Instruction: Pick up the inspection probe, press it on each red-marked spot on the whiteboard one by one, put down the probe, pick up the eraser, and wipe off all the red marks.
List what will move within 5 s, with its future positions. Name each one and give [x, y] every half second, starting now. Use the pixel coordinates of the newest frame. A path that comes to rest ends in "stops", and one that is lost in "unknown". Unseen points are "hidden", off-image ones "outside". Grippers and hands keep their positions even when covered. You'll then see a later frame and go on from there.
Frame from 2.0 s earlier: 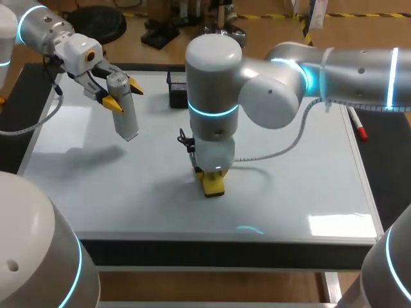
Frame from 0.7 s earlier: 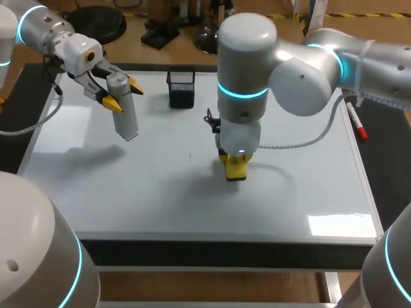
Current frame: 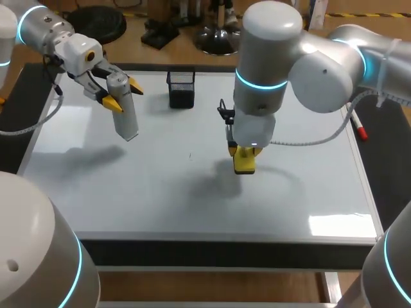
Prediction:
yellow eraser: [244, 155] [245, 149] [243, 126] [237, 113] [233, 103] [230, 100] [227, 98] stops
robot's right gripper: [243, 153] [245, 146] [242, 124] [237, 110] [232, 101] [229, 96] [227, 97] [227, 99] [234, 98] [253, 91] [270, 80]

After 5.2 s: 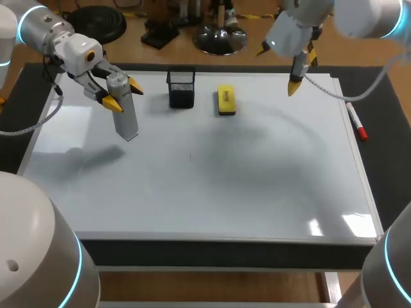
grey inspection probe: [123, 107] [123, 107] [123, 107] [123, 107] [126, 99] [129, 91] [134, 77] [141, 61] [148, 46] [159, 42] [170, 42]
robot's left gripper: [130, 98] [130, 98] [130, 98] [130, 98] [136, 93] [139, 83] [141, 65] [147, 47] [156, 30] [169, 28] [180, 28]
robot's right gripper: [274, 75] [284, 65] [285, 61] stops

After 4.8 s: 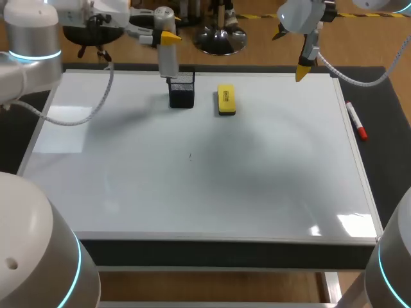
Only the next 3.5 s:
grey inspection probe: [166, 42] [175, 42] [178, 45] [180, 49] [181, 56] [181, 65] [182, 69] [182, 71]
robot's left gripper: [176, 28] [184, 28] [187, 30] [189, 34] [190, 41] [190, 51] [191, 56] [190, 58]

